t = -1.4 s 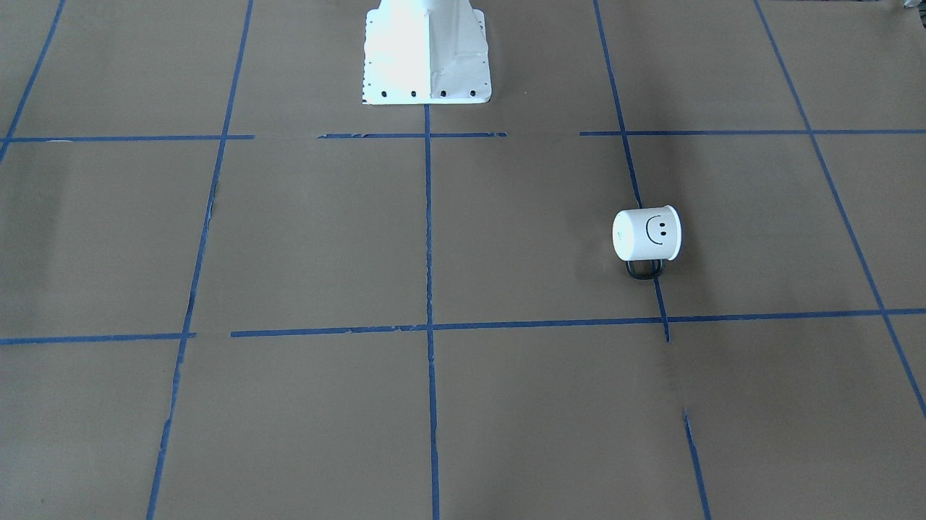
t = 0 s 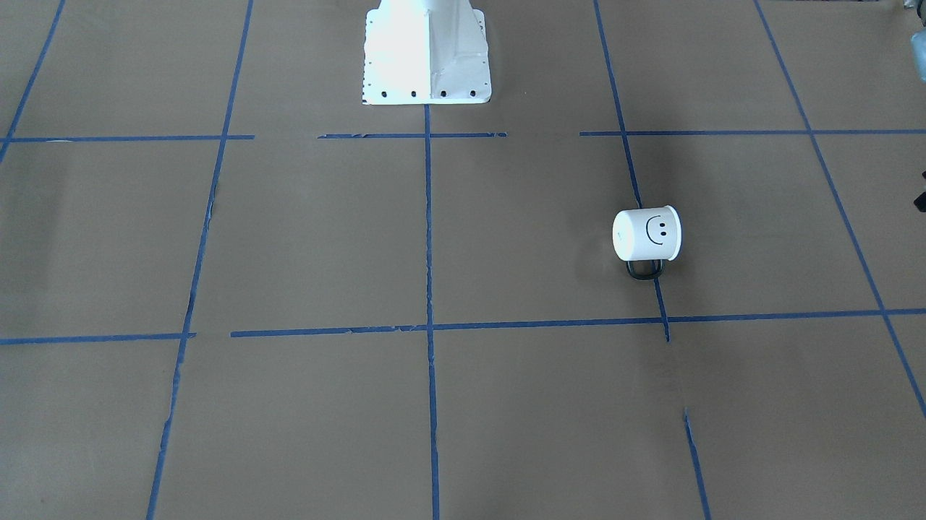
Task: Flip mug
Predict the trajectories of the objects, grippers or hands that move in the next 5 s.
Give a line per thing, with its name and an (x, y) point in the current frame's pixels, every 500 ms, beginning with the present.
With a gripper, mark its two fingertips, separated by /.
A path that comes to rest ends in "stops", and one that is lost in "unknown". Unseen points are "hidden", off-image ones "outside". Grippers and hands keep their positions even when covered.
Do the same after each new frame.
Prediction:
white smiley mug: (647, 237) (647, 237) (647, 237) (647, 237) (645, 236) (637, 229) (604, 241) (566, 257) (512, 251) (456, 243) (439, 238)
robot's left gripper: outside/(888, 214) (819, 221)/(787, 209) (742, 227)/(722, 210) (686, 240)/(673, 221) (661, 235)/(653, 221) (631, 219)/(630, 217) (611, 226)/(610, 225) (561, 251)/(560, 251) (494, 267)/(492, 268) (437, 245)/(435, 246) (424, 234)/(418, 238)

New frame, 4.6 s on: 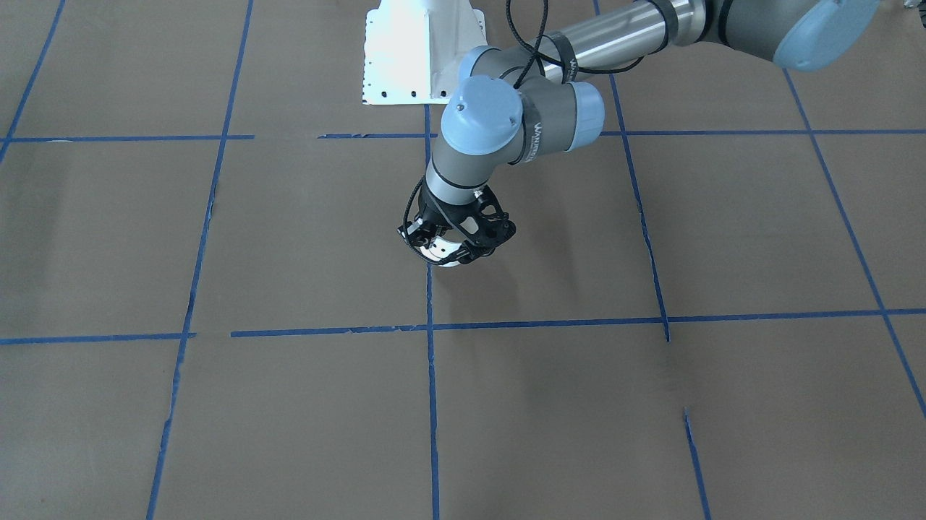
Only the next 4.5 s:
robot's left gripper: (430, 241)/(427, 243) (426, 230)/(412, 237) (460, 201)/(414, 215) (647, 212)/(593, 212) (902, 216)/(840, 204) outside outside stops

